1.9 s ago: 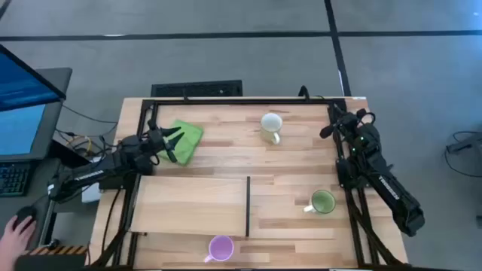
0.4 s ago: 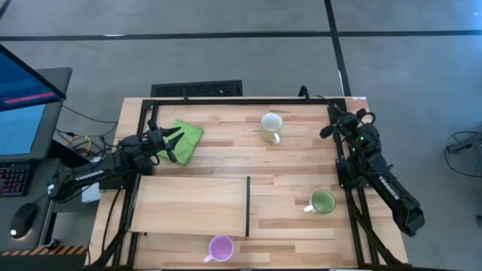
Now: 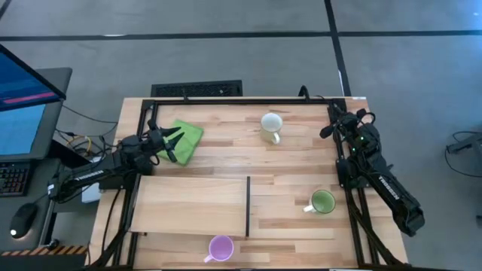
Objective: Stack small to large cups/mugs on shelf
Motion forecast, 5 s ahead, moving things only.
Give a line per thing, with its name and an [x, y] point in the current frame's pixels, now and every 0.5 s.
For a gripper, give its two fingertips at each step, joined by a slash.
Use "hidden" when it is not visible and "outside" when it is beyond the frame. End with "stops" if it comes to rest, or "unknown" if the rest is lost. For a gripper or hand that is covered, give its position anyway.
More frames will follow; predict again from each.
robot's right gripper: [327, 108]/[331, 106] [327, 108]/[331, 106] [327, 108]/[331, 106] [327, 108]/[331, 106] [327, 108]/[331, 106] [327, 108]/[331, 106] [327, 108]/[331, 106] [327, 108]/[331, 106] [331, 102]/[336, 100] [336, 99]/[340, 97] [335, 99]/[339, 97]

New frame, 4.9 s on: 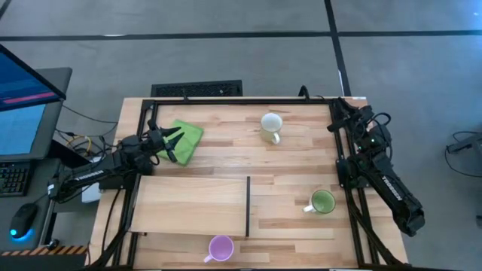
robot's right gripper: [335, 99]/[339, 97] [335, 99]/[338, 97] [335, 99]/[338, 98] [338, 98]/[341, 97] [336, 100]/[340, 99] [333, 102]/[337, 101] [333, 103]/[337, 102] [332, 104]/[336, 102] [321, 120]/[323, 116] [316, 121]/[318, 117] [301, 115]/[302, 111]

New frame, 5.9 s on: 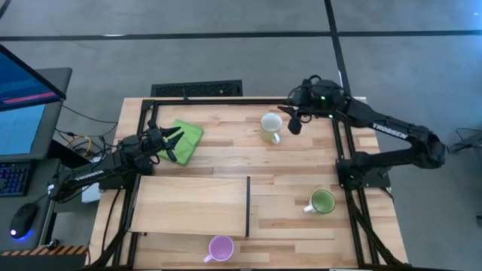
robot's right gripper: [277, 107]/[279, 103] [273, 107]/[274, 102] [275, 110]/[276, 106] [273, 115]/[274, 111] [273, 116]/[274, 112] [275, 118]/[276, 114] [275, 118]/[276, 114] [273, 120]/[277, 110] [272, 119]/[277, 110] [274, 117]/[280, 109] [275, 122]/[282, 114]

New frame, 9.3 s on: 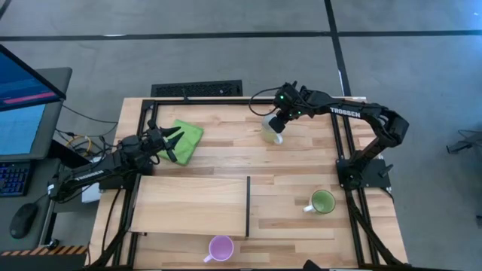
pale yellow mug with white interior: [272, 129] [270, 129] [269, 129] [267, 130] [263, 131] [256, 134] [250, 137] [233, 147] [215, 150] stops
robot's right gripper: [277, 117]/[278, 115] [273, 120]/[275, 118] [273, 120]/[274, 119] [271, 118]/[271, 117] [266, 118]/[267, 117] [263, 118]/[264, 118] [256, 125]/[257, 124] [239, 133]/[240, 133] [219, 137]/[219, 136] [221, 139]/[222, 139] [226, 139]/[226, 138]

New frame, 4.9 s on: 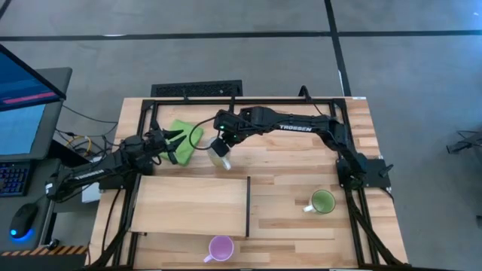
pale yellow mug with white interior: [218, 153] [218, 150] [217, 157] [216, 157] [215, 158] [214, 159] stops
robot's right gripper: [226, 140]/[226, 139] [227, 137]/[227, 137] [224, 147]/[225, 147] [222, 148]/[224, 147] [222, 148]/[224, 147] [221, 149]/[223, 148] [218, 152]/[223, 150] [215, 154]/[225, 149] [211, 154]/[221, 148] [217, 131]/[227, 123] [242, 117]/[251, 103]

